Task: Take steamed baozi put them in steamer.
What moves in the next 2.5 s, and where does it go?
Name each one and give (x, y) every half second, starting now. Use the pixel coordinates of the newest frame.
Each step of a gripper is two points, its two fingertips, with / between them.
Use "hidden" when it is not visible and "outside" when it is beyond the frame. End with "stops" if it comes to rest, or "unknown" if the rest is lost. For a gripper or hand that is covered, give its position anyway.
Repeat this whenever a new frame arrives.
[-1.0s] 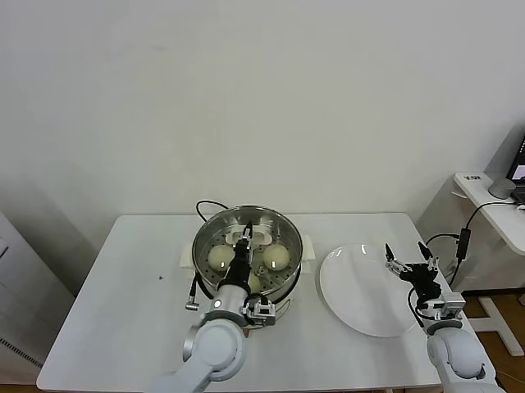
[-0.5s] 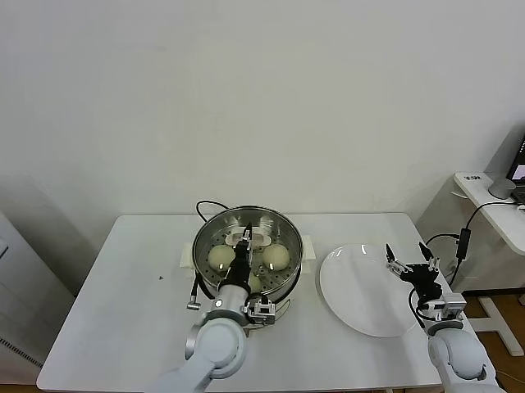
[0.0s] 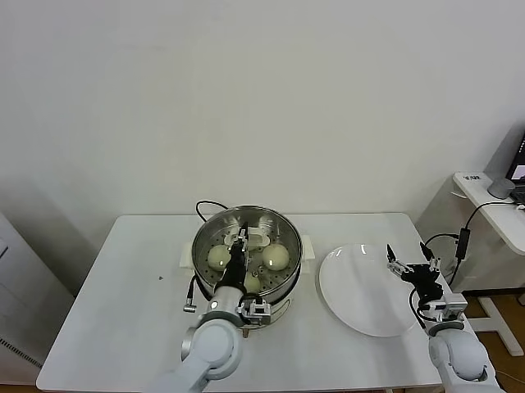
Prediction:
robot's left gripper: (244, 224)/(245, 228) (241, 223)/(251, 244) (167, 195)/(202, 211) (115, 221)/(148, 225) (108, 247)/(140, 248) (113, 263)/(144, 264)
robot's right gripper: (425, 245)/(393, 246) (424, 245)/(393, 245) (419, 250)/(388, 250) (420, 254)/(390, 254) (418, 261)/(387, 260) (416, 264)/(385, 263)

